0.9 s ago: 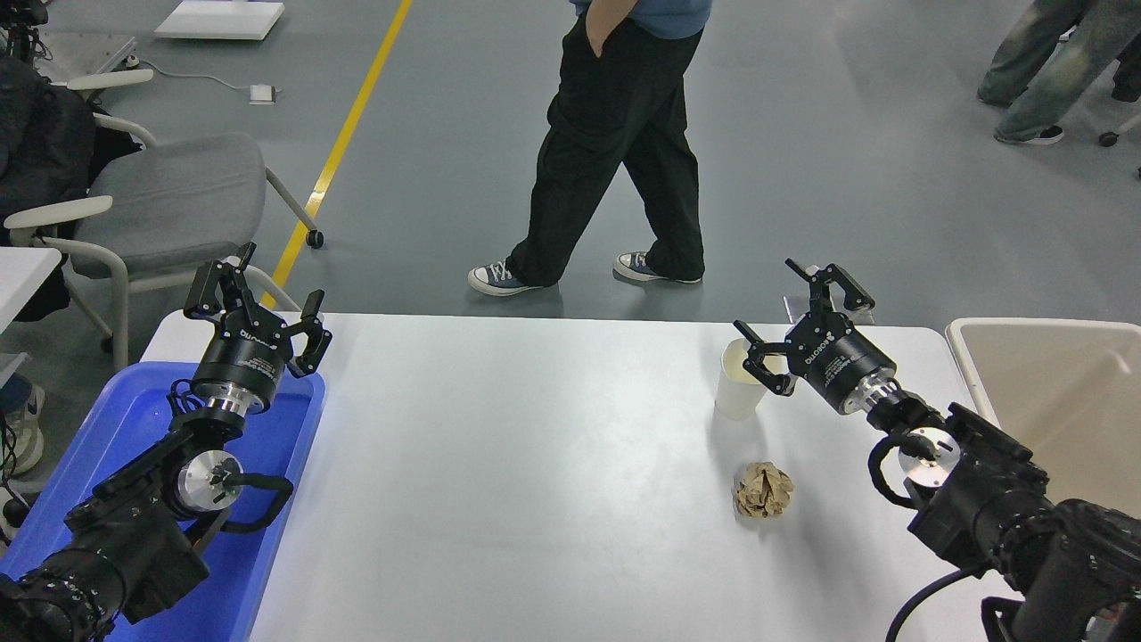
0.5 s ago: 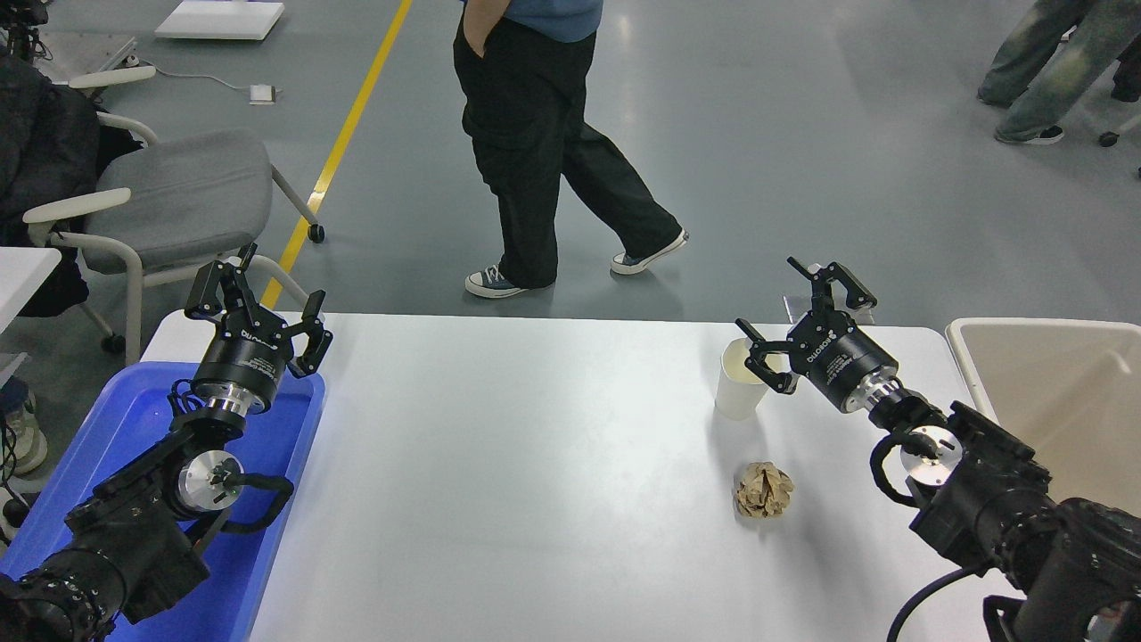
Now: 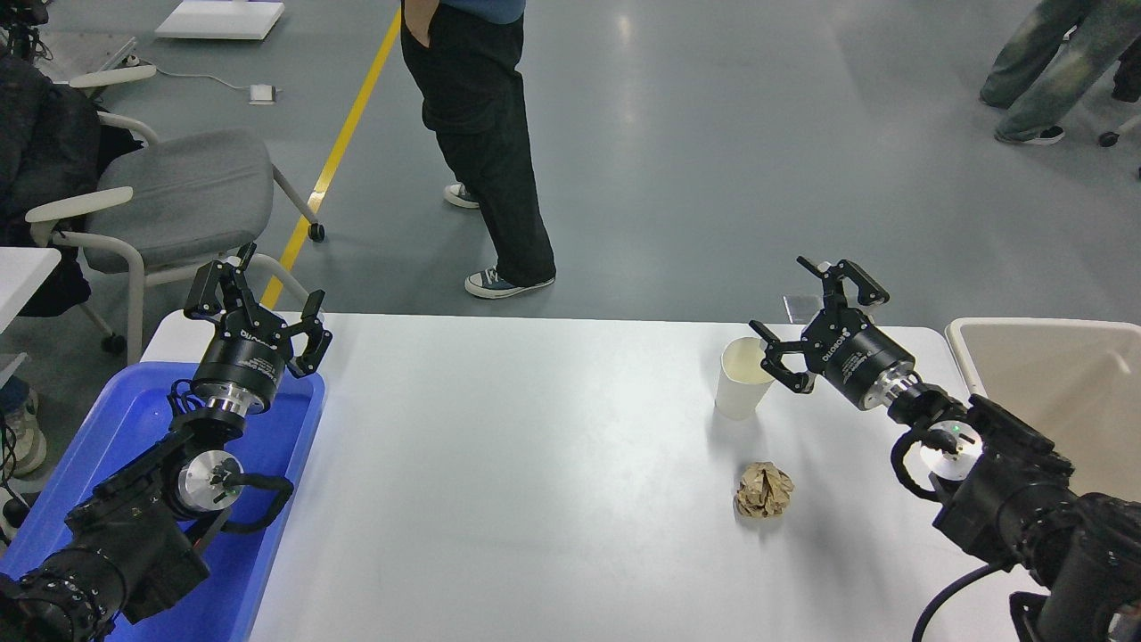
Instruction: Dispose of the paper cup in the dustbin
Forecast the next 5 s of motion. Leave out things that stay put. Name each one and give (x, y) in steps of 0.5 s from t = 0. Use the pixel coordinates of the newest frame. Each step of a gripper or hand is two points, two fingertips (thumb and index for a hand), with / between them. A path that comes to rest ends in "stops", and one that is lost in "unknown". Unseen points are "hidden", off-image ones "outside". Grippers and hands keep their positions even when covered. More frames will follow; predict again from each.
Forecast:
human hand on the right: (414, 34)/(426, 48) (394, 4)/(405, 13) outside outside outside (219, 70)/(214, 89) (216, 86)/(209, 100) outside outside outside outside
robot's right gripper: (799, 256)/(753, 314) (833, 195)/(799, 262) (753, 174)/(760, 242) (779, 242)/(827, 279) (775, 314)/(834, 324) (761, 368)/(821, 368) (757, 356)/(815, 362) (753, 347)/(808, 359) (752, 353)/(802, 365) (755, 366)/(790, 374) (762, 375)/(762, 375)

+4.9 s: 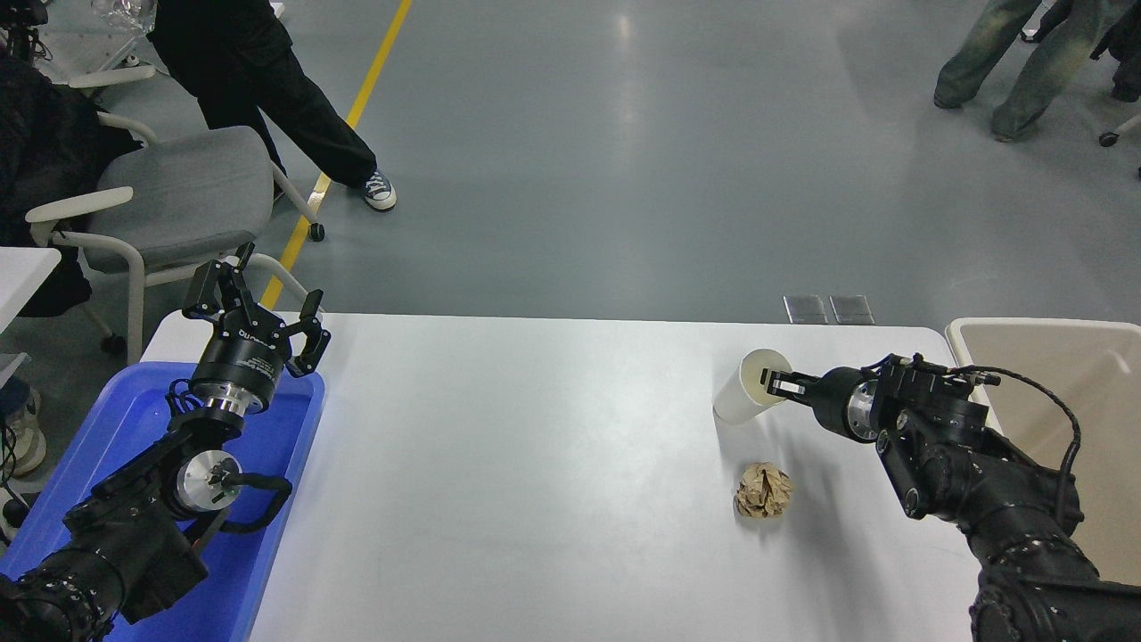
white paper cup: (751, 385) (746, 341) (764, 257) (884, 161) (1076, 217) (1135, 343) hidden (1136, 496) (1103, 546) hidden hidden
human hand on the left: outside outside outside outside outside outside outside outside (330, 2)/(325, 9) (359, 4)/(352, 13) (388, 6)/(381, 17)
robot's right gripper: (764, 376)/(764, 376) (752, 350)/(752, 350) (772, 258)/(772, 258) (866, 138)/(866, 138) outside outside outside outside outside outside/(1137, 530) (1125, 291)/(1052, 339)

